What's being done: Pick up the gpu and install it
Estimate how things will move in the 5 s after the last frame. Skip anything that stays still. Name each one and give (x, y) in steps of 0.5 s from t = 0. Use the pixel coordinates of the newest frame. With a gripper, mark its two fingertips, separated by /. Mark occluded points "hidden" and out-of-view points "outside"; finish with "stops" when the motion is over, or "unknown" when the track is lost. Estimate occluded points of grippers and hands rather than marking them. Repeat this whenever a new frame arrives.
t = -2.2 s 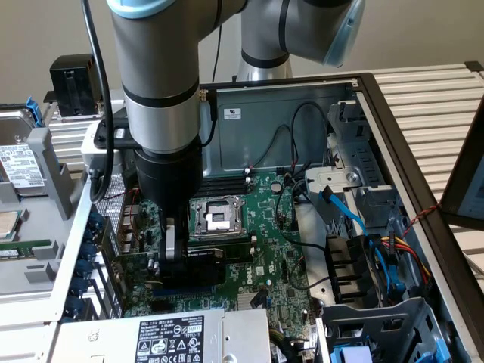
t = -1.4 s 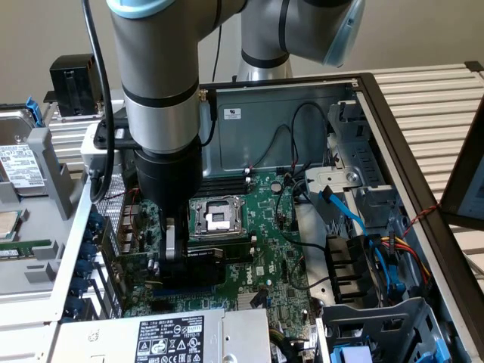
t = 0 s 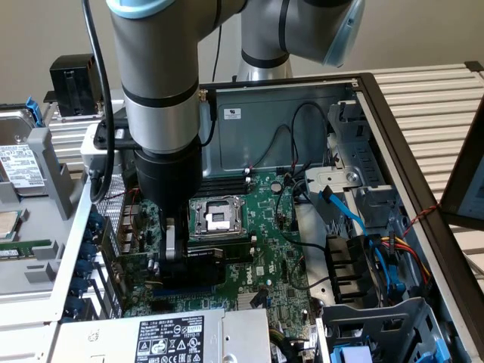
black two-finger gripper: (175, 281)/(177, 269) (175, 281)/(177, 269) (175, 281)/(177, 270) (175, 281)/(177, 270) (175, 282)/(177, 271) (176, 283)/(178, 271) (176, 284)/(177, 270) (175, 287)/(177, 267) (173, 278)/(176, 258) (172, 261)/(174, 242) (172, 254)/(173, 240)

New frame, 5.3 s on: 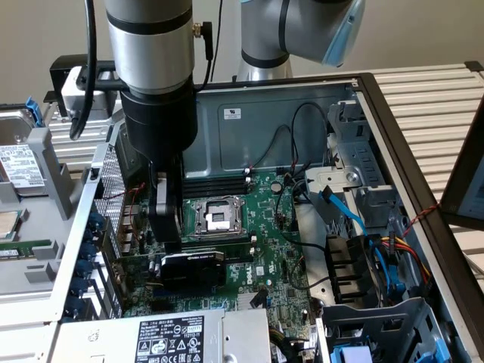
black two-finger gripper: (172, 250)/(173, 239) (171, 249)/(172, 239) (171, 247)/(172, 239) (171, 245)/(171, 240) (170, 243)/(170, 240) (166, 245)/(166, 242) (162, 248)/(162, 245) (161, 252)/(161, 249) (161, 255)/(161, 252) stops

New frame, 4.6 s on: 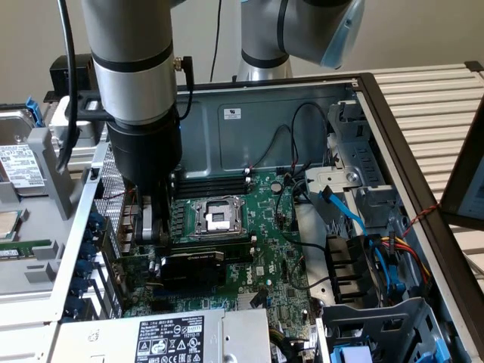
black two-finger gripper: (161, 257)/(161, 254) (161, 258)/(161, 255) (161, 259)/(161, 256) (161, 260)/(161, 257) (161, 260)/(161, 257) (161, 260)/(161, 257) (164, 259)/(164, 256) (168, 257)/(168, 254) (172, 255)/(172, 252) (175, 255)/(175, 252) (177, 256)/(177, 253)

